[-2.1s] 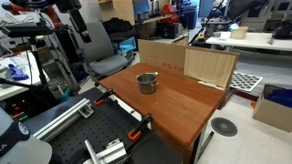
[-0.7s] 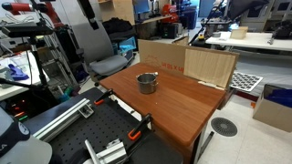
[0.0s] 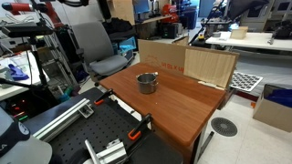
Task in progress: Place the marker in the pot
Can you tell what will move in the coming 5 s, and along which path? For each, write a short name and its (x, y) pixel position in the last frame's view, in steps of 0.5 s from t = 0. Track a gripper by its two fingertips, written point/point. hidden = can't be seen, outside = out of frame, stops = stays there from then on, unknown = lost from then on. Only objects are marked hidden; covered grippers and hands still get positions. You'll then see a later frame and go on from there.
gripper: (111, 28)/(109, 24) (125, 27)/(123, 22) (134, 32)/(132, 27) (143, 44)/(141, 40) (151, 55)/(150, 51) (152, 65)/(150, 62) (155, 67)/(153, 65) (155, 72)/(151, 71) (154, 77)/(150, 76) (155, 80)/(152, 79) (155, 79)/(154, 79)

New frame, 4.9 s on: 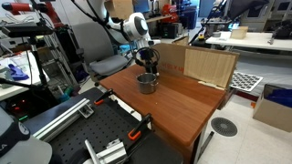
marker with white cap: (152, 74) (152, 72) (147, 64) (146, 58) (146, 54) (149, 51) (155, 55) (157, 60) (155, 72) (151, 79) (150, 80)
gripper: (155, 79)/(154, 79) (154, 78)/(154, 78) (149, 70)/(149, 70) (146, 60)/(146, 60) (145, 55)/(145, 55) (151, 57)/(150, 56) (159, 60)/(159, 60) (162, 64)/(161, 64) (159, 76)/(159, 76) (160, 80)/(159, 78) (160, 80)/(157, 75)

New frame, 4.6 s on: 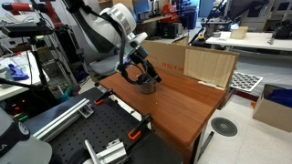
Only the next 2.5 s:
gripper: (160, 80)/(159, 78) (159, 79)/(157, 73) (157, 69)/(154, 63) (145, 58)/(143, 50) (129, 60)/(129, 51) (128, 59)/(128, 51)

